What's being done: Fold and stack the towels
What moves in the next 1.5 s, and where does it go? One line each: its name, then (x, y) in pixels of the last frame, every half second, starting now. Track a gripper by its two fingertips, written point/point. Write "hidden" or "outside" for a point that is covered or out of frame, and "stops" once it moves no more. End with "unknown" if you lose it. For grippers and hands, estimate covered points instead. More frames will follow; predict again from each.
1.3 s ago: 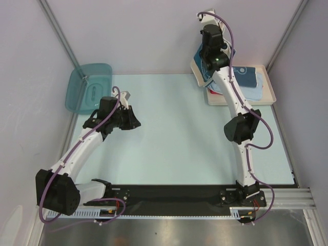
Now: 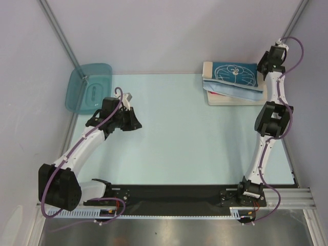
robot's right gripper: (259, 67)/(265, 70) (252, 71)/(264, 78) (222, 66)/(238, 71) (191, 110)/(208, 111)

